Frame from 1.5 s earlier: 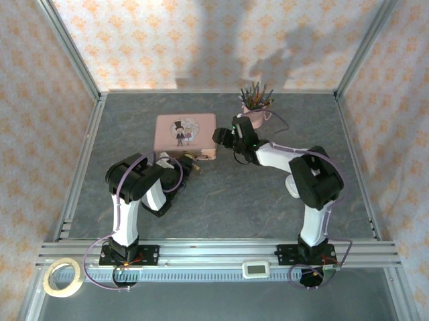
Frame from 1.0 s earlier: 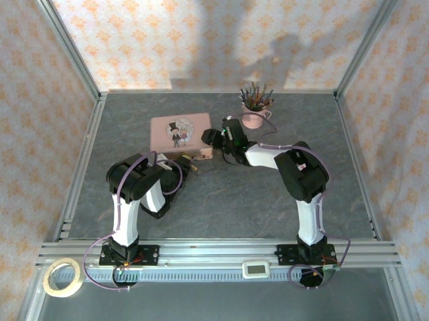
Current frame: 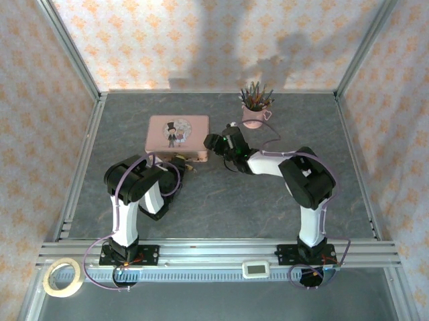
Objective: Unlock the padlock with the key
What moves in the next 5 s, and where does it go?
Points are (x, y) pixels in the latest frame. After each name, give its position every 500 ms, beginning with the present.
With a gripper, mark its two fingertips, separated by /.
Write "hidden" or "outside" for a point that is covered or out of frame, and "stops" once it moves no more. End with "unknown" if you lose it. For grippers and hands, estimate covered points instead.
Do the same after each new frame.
pink tin case: (177, 138) (177, 139) (178, 140) (175, 138) (193, 139) (212, 145) (209, 143) stops
brass padlock: (186, 166) (187, 167) (187, 168) (187, 166) (199, 169) (207, 176) (202, 174) (203, 172) (206, 171) (208, 170) hidden
small metal key: (194, 171) (194, 172) (194, 173) (194, 172) (204, 177) (208, 186) (201, 184) (203, 181) (208, 179) (212, 177) hidden
robot's left gripper: (181, 157)/(181, 157) (183, 158)/(183, 158) (181, 160)/(181, 160) (181, 157)/(181, 157) (197, 158)/(197, 158) (209, 166)/(209, 166) (200, 165)/(203, 161) (198, 168)/(200, 167) (200, 163)/(201, 162) stops
robot's right gripper: (207, 140)/(218, 145) (193, 123)/(208, 126) (204, 132)/(211, 135) (221, 146)/(228, 149) (216, 122)/(229, 122) (217, 130)/(233, 126) (216, 137)/(231, 132) stops

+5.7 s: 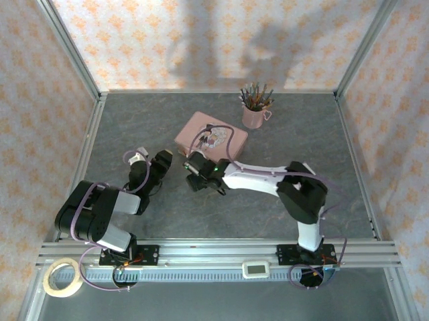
robot's left gripper: (167, 157)/(170, 152) (166, 158)/(169, 153) (167, 158)/(170, 153) (179, 164)/(181, 160) (188, 171)/(189, 166) (188, 170)/(190, 165) (199, 164)/(200, 160) (200, 159)/(201, 157) stops
robot's right gripper: (194, 180)/(209, 172) (199, 174)/(213, 167) (201, 171)/(207, 168) (202, 169)/(207, 168) (201, 171)/(208, 169) (209, 173)/(210, 173) (207, 174)/(207, 173) (204, 176)/(204, 176) (202, 175)/(203, 175) (200, 174)/(208, 173) (224, 138)/(237, 141)

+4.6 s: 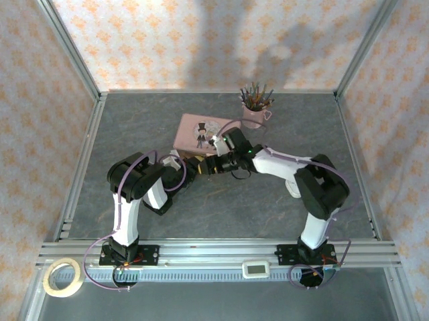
pink tin case: (206, 139) (206, 139) (202, 138) stops
brass padlock: (204, 169) (203, 169) (200, 166) (192, 163) (183, 166) (189, 169) (201, 191) (206, 196) stops
small metal key: (208, 178) (208, 176) (205, 174) (198, 167) (191, 171) (194, 177) (203, 201) (208, 205) (212, 202) stops
robot's left gripper: (201, 158)/(201, 158) (199, 157)/(199, 157) (192, 155)/(192, 155) (180, 155)/(180, 155) (171, 162)/(171, 162) (179, 155)/(179, 155) (198, 180)/(198, 180) (203, 182)/(207, 181) (179, 160)/(192, 155) (121, 145)/(141, 134) (111, 158)/(133, 147)
robot's right gripper: (200, 170)/(210, 168) (225, 136)/(239, 140) (223, 137)/(234, 142) (222, 138)/(231, 142) (223, 135)/(232, 140) (222, 132)/(241, 137) (249, 144)/(272, 149) (269, 143)/(291, 150) (292, 147)/(314, 156) (291, 145)/(314, 152) (296, 145)/(318, 153)

